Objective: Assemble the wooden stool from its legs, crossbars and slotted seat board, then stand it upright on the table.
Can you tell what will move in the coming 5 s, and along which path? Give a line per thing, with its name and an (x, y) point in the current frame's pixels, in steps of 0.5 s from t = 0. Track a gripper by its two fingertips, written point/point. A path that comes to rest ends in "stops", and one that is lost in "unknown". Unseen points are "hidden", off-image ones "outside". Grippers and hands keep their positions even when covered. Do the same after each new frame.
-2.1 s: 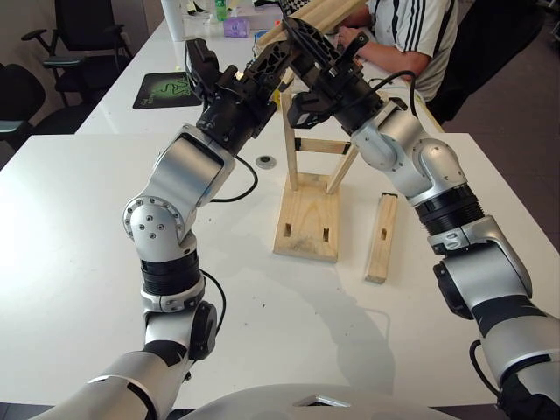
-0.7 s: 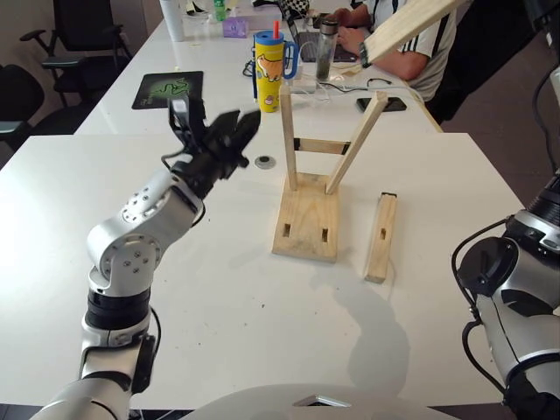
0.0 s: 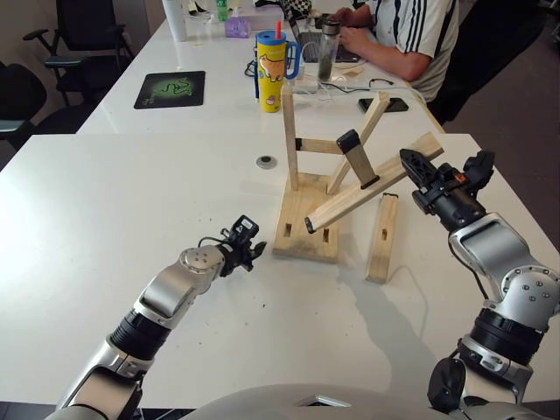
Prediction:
wooden seat board with two legs: (315, 186) (324, 181) (326, 181) (331, 179) (333, 178) (339, 170) (321, 179) (301, 180) (281, 181) (273, 179) (271, 177)
wooden leg with crossbar: (371, 178) (382, 185) (390, 181) (383, 181) (377, 181) (393, 154) (367, 181) (349, 179) (330, 178) (319, 175) (313, 175)
left gripper: (255, 242)/(266, 242) (280, 234)/(292, 236) (263, 220)/(276, 217) (260, 216)/(271, 213) (260, 215)/(271, 212) (264, 216)/(276, 213) (270, 215)/(281, 213) (282, 225)/(294, 226) (294, 235)/(306, 239) (289, 234)/(301, 238) (285, 236)/(297, 239)
right gripper: (401, 150)/(410, 154) (408, 160)/(417, 163) (413, 152)/(423, 156) (400, 153)/(413, 156) (390, 152)/(405, 155) (408, 118)/(428, 122) (380, 152)/(396, 155) (360, 150)/(376, 152) (339, 147)/(355, 149) (326, 145)/(342, 145) (317, 147)/(333, 145)

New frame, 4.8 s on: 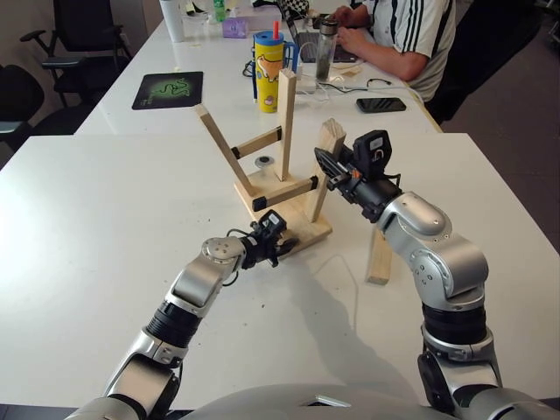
wooden seat board with two legs: (270, 178) (274, 176) (271, 172) (264, 166) (251, 162) (246, 162) (248, 160) (244, 159) (245, 164) stops
wooden leg with crossbar: (312, 175) (314, 174) (310, 170) (301, 163) (283, 159) (276, 162) (279, 161) (276, 143) (280, 87) (304, 105) (304, 128)
left gripper: (287, 236)/(299, 240) (282, 234)/(294, 238) (276, 230)/(288, 233) (270, 224)/(282, 226) (269, 218)/(281, 219) (275, 217)/(286, 218) (276, 218)/(286, 221) (275, 216)/(286, 218) (268, 213)/(279, 216) (244, 187)/(256, 196) (241, 156)/(253, 169)
right gripper: (314, 148)/(331, 145) (321, 145)/(337, 145) (318, 142)/(334, 141) (307, 135)/(323, 134) (287, 129)/(304, 128) (280, 133)/(297, 132) (283, 132)/(299, 132) (279, 113)/(297, 112) (291, 50)/(309, 50) (305, 72)/(321, 65) (298, 100)/(313, 85)

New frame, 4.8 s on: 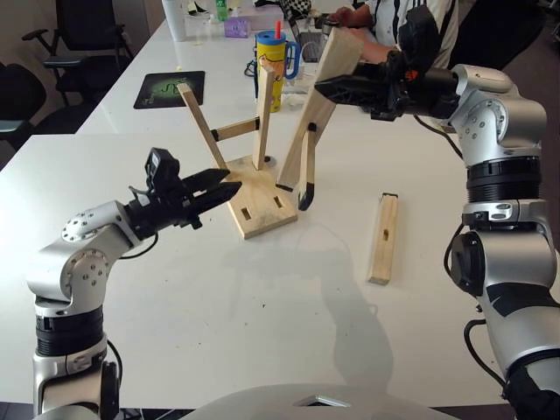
wooden leg with crossbar: (318, 115) (283, 146) (277, 160) (273, 163) (251, 156) (214, 145) (197, 145) (197, 153) (184, 170) (182, 176) (180, 179)
left gripper: (230, 171)/(242, 184) (257, 133)/(269, 146) (273, 132)/(284, 147) (274, 133)/(286, 147) (248, 128)/(260, 136) (204, 125)/(213, 124) (182, 130)/(188, 125) (182, 139)/(188, 135) (165, 161)/(171, 155) (162, 169)/(167, 163) (160, 173)/(165, 167)
right gripper: (314, 86)/(329, 74) (274, 122)/(288, 101) (260, 137)/(272, 110) (256, 137)/(266, 106) (262, 115)/(272, 85) (283, 123)/(293, 107) (289, 194)/(296, 187) (258, 216)/(265, 202) (256, 205)/(265, 191) (270, 191)/(282, 180) (277, 190)/(289, 180)

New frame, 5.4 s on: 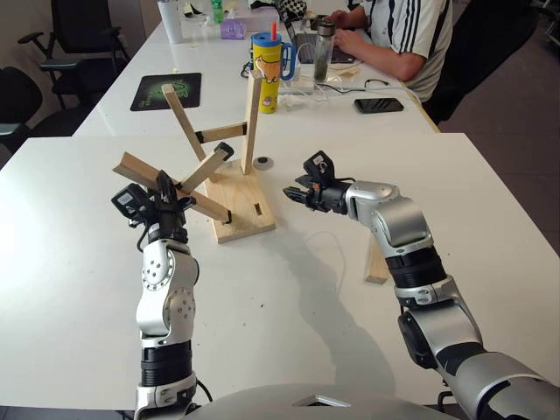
wooden seat board with two legs: (230, 169) (213, 166) (208, 165) (211, 163) (211, 163) (207, 164) stops
wooden leg with crossbar: (178, 182) (156, 173) (142, 165) (143, 169) (143, 165) (148, 169) (154, 172) (163, 178) (168, 179) stops
left gripper: (158, 176)/(163, 170) (138, 166)/(143, 159) (123, 157)/(130, 150) (123, 160)/(130, 153) (122, 157)/(130, 150) (129, 161)/(137, 154) (137, 164)/(145, 157) (127, 151)/(143, 144) (78, 88)/(108, 81) (45, 67)/(80, 59) (39, 72)/(70, 64)
right gripper: (283, 190)/(295, 179) (285, 188)/(297, 177) (285, 188)/(298, 178) (289, 173)/(303, 164) (318, 171)/(335, 165) (318, 175)/(335, 169) (318, 178)/(334, 172) (326, 178)/(345, 173) (351, 180)/(373, 179) (370, 201)/(395, 203) (370, 229)/(396, 231)

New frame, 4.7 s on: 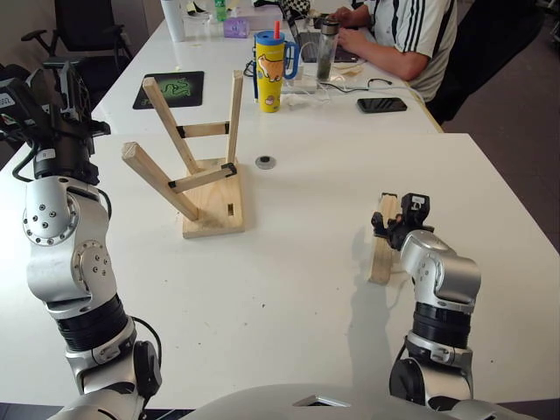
slotted wooden leg: (382, 239) (379, 238) (361, 237) (352, 237) (357, 221) (356, 207) (347, 200) (356, 202) (364, 204) (352, 158) (322, 87)
left gripper: (37, 70)/(70, 62) (41, 73)/(70, 65) (54, 72)/(83, 65) (68, 67)/(98, 61) (71, 66)/(102, 59) (74, 66)/(104, 59) (77, 64)/(106, 57) (89, 68)/(118, 62) (101, 72)/(129, 66) (145, 89)/(171, 84) (209, 102)/(231, 97)
right gripper: (376, 214)/(402, 217) (365, 234)/(391, 233) (345, 245)/(354, 233) (359, 274)/(358, 258) (382, 252)/(386, 239) (370, 215)/(381, 211) (343, 192)/(359, 202) (349, 197)/(366, 203) (355, 203)/(374, 205) (343, 169)/(366, 164) (317, 111)/(341, 96)

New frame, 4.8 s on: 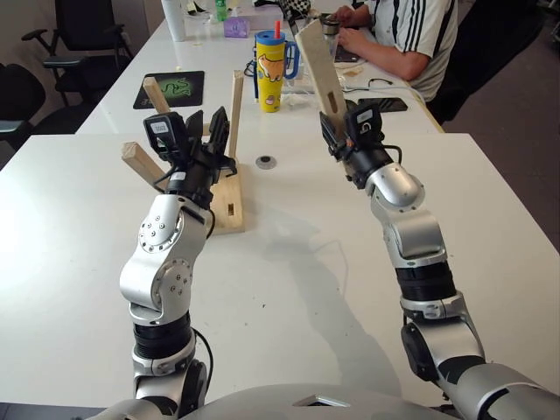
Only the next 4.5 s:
slotted wooden leg: (327, 87) (313, 86) (300, 86) (290, 94) (280, 103) (274, 113) (264, 111) (283, 105) (265, 101) (263, 99)
left gripper: (200, 110)/(222, 107) (221, 91)/(244, 83) (238, 74)/(260, 63) (239, 70)/(256, 61) (241, 66)/(253, 59) (240, 74)/(251, 68) (242, 73)/(255, 67) (274, 73)/(300, 69) (255, 71)/(281, 66) (253, 71)/(279, 66)
right gripper: (320, 112)/(346, 101) (312, 111)/(335, 88) (304, 111)/(324, 80) (294, 119)/(311, 88) (283, 127)/(298, 96) (277, 138)/(296, 108) (271, 141)/(293, 108) (263, 122)/(270, 88) (255, 117)/(262, 93) (254, 111)/(261, 92)

